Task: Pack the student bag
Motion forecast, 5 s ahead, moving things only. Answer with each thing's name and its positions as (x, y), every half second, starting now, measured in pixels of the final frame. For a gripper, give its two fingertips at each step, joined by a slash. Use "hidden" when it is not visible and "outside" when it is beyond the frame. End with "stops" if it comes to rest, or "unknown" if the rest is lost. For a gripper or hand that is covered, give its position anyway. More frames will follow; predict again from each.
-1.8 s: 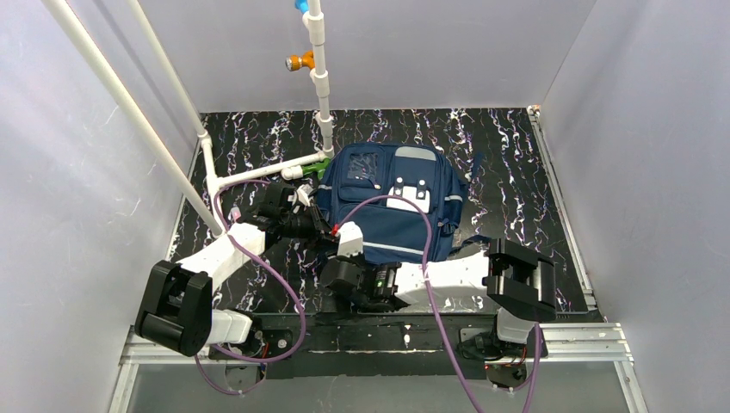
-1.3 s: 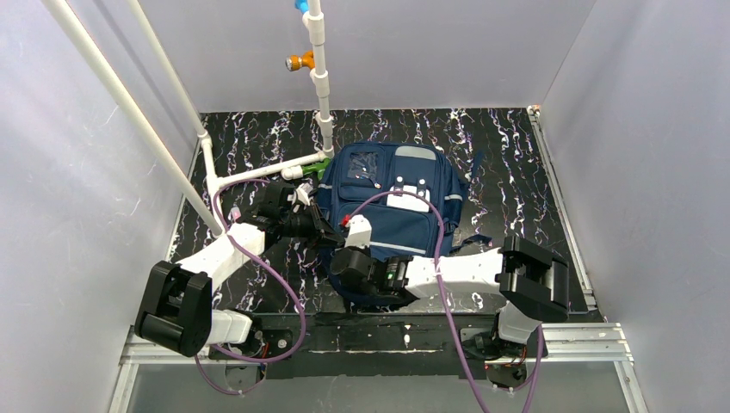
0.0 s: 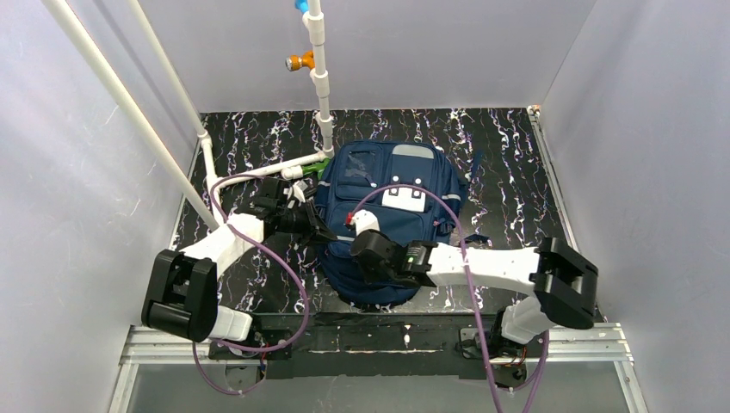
navy blue backpack: (386, 218) (379, 218) (376, 217) (367, 210) (373, 210) (400, 212) stops
left gripper: (335, 241)/(336, 237) (326, 236)/(327, 233) (323, 236)/(324, 233) (321, 237)/(322, 233) (339, 242)/(341, 239) (363, 245)/(366, 241) (346, 231)/(365, 223) (347, 203)/(358, 196) (353, 189)/(358, 184) stops
right gripper: (359, 265)/(364, 268) (383, 261)/(388, 264) (402, 243)/(406, 248) (410, 218)/(412, 223) (414, 192)/(418, 196) (446, 236)/(451, 242) (394, 169)/(398, 189) (373, 168)/(378, 182) (364, 170)/(369, 179) stops

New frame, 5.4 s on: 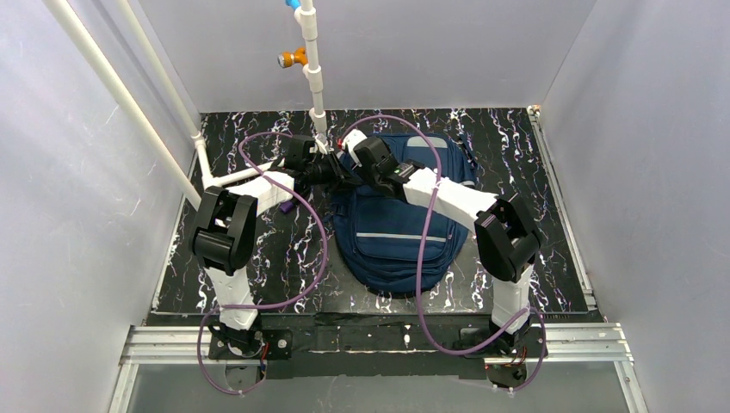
left gripper: (356, 186)/(358, 183) (357, 185)/(359, 181) (357, 185)/(359, 181) (357, 185)/(359, 181) (357, 185)/(359, 181) (356, 185)/(359, 181) (355, 186)/(358, 182) (356, 188)/(363, 183) (360, 190)/(375, 183) (362, 195)/(378, 187) (377, 186)/(384, 181)
right gripper: (358, 177)/(363, 183) (364, 175)/(368, 180) (364, 176)/(368, 182) (364, 178)/(368, 183) (364, 182)/(368, 186) (364, 181)/(368, 186) (361, 184)/(367, 189) (371, 189)/(377, 195) (396, 193)/(402, 200) (397, 194)/(403, 200) (401, 196)/(407, 203)

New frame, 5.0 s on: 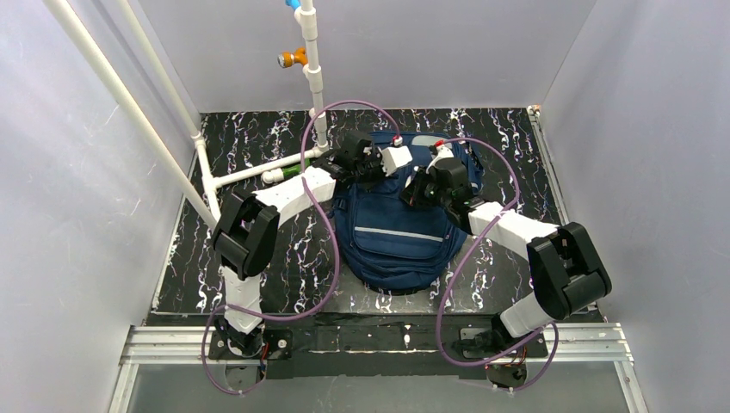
black marker with purple cap: hidden hidden hidden hidden (293, 202) (293, 202) (298, 202) (318, 204) (352, 156) (360, 162) (360, 168)
left gripper: (378, 186)/(384, 181) (375, 185)/(381, 181) (369, 185)/(374, 183) (356, 187)/(361, 184) (309, 195)/(316, 186) (290, 199)/(302, 193) (292, 200)/(306, 200) (313, 204)/(323, 202) (348, 157)/(354, 149) (358, 170)/(363, 163) (358, 178)/(364, 172)
right gripper: (401, 196)/(407, 203) (401, 196)/(407, 203) (403, 195)/(409, 202) (403, 194)/(408, 202) (389, 197)/(393, 210) (386, 202)/(398, 215) (386, 207)/(400, 218) (385, 209)/(400, 219) (360, 198)/(390, 211) (350, 184)/(371, 203) (352, 186)/(368, 204)

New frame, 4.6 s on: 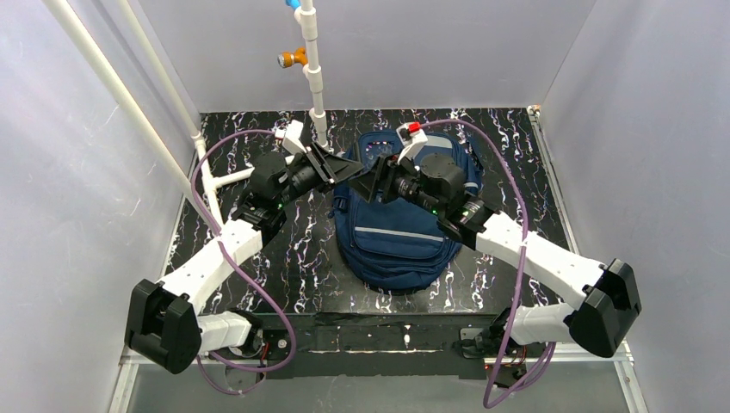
black marker with purple cap: (360, 163) (360, 169) (365, 169) (384, 177) (400, 185) (398, 190) (381, 198) (373, 180) (379, 180) hidden hidden
left gripper: (359, 172)/(364, 165) (358, 179)/(364, 173) (351, 187)/(362, 174) (357, 190)/(370, 172) (366, 189)/(378, 172) (368, 184)/(376, 176) (366, 184)/(372, 178) stops
right gripper: (349, 183)/(368, 202) (353, 186)/(368, 205) (361, 181)/(371, 193) (382, 184)/(388, 192) (397, 190)/(403, 196) (394, 195)/(400, 201) (378, 199)/(384, 206) (370, 180)/(375, 187) (376, 181)/(385, 192) stops

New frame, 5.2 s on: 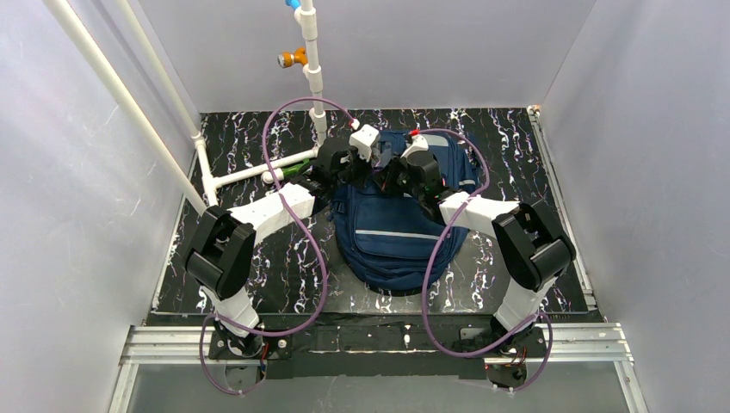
pink highlighter: hidden hidden hidden (240, 226) (240, 226) hidden (341, 186) (353, 190) (366, 198) (365, 222) (364, 246)
left gripper: (364, 184)/(370, 178) (355, 192)/(361, 178) (312, 214)/(321, 191) (247, 240)/(269, 230) (246, 244)/(268, 233) (270, 230)/(283, 225) (328, 217)/(334, 211) (352, 218)/(357, 211) (363, 225)/(368, 217) (359, 239)/(363, 230) (355, 253)/(358, 243)
right gripper: (375, 177)/(382, 188) (378, 183)/(387, 195) (383, 198)/(396, 210) (378, 207)/(396, 218) (379, 207)/(397, 219) (374, 202)/(394, 215) (363, 195)/(387, 207) (362, 194)/(385, 206) (363, 198)/(383, 211) (364, 220)/(378, 230) (366, 243)/(373, 248)

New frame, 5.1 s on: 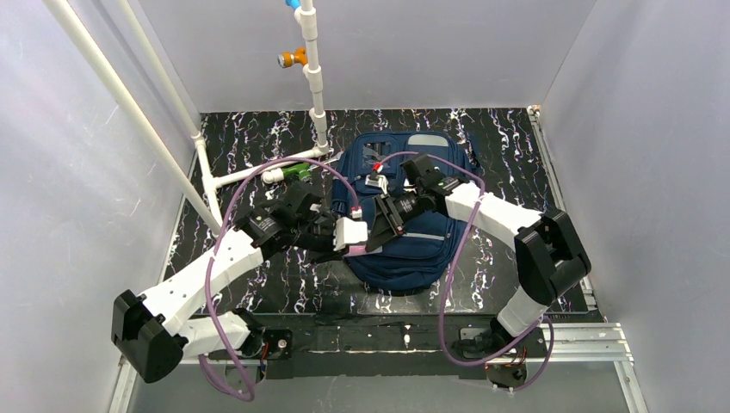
pink highlighter: (364, 250) (361, 264) (378, 230) (385, 206) (387, 187) (385, 170) (384, 167) (383, 163) stops
left gripper: (355, 256)/(357, 245) (350, 269)/(352, 259) (341, 229)/(352, 212) (346, 198)/(357, 187) (355, 177)/(362, 173) (357, 178)/(364, 175) (358, 180)/(364, 176) (359, 181)/(365, 178) (359, 182)/(364, 179) (355, 180)/(361, 175) (351, 177)/(358, 172)
right gripper: (366, 246)/(372, 251) (362, 262)/(368, 266) (381, 234)/(385, 239) (385, 210)/(391, 216) (384, 190)/(391, 197) (379, 177)/(387, 186) (378, 176)/(386, 186) (378, 176)/(385, 185) (377, 176)/(384, 185) (375, 180)/(383, 189) (373, 184)/(382, 192)

